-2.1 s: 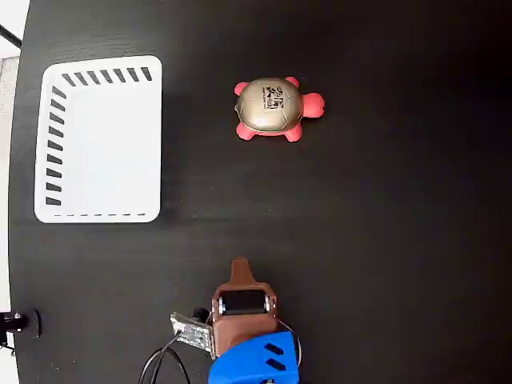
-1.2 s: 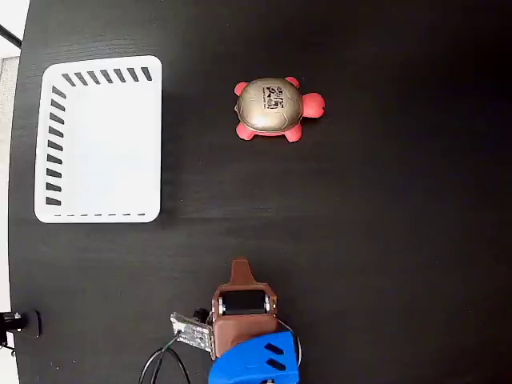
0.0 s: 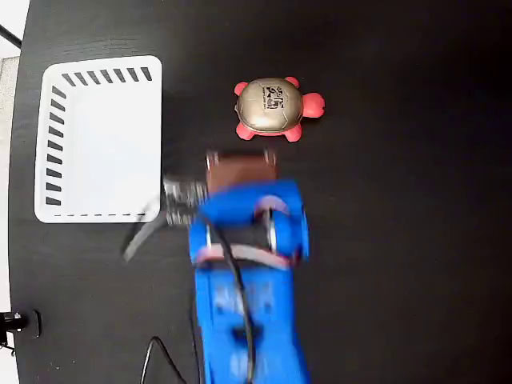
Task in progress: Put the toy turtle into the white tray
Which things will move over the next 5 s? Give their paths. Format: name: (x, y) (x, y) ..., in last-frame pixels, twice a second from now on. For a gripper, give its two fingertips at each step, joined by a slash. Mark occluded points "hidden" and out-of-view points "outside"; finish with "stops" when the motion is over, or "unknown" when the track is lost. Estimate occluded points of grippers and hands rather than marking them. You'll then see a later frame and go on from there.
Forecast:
red toy turtle with gold shell: (275, 108) (275, 108) (275, 108) hidden hidden (275, 108) (275, 108) (276, 108) (270, 103) (209, 101) (150, 107)
brown gripper on blue arm: (245, 182)/(246, 191) (261, 113)/(261, 153) (261, 75)/(262, 146) (272, 67)/(270, 145) (275, 63)/(273, 144) (270, 71)/(269, 141) (270, 76)/(269, 139) (271, 83)/(269, 135) (264, 78)/(264, 131) (195, 78)/(209, 132) (129, 86)/(154, 137)

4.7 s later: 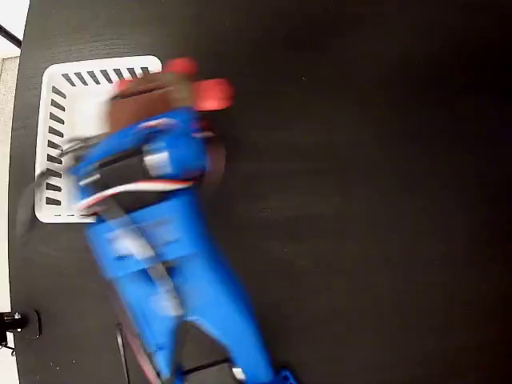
red toy turtle with gold shell: (166, 102) (136, 111) (107, 120) (85, 125) (91, 119) (97, 114) (106, 120) stops
brown gripper on blue arm: (145, 81)/(169, 134) (115, 90)/(140, 140) (86, 99)/(112, 147) (63, 104)/(90, 152) (65, 97)/(93, 153) (68, 92)/(97, 154) (72, 115)/(96, 159) (112, 147)/(130, 179) (165, 182)/(176, 203) (219, 217)/(222, 227) (231, 245)/(232, 252)

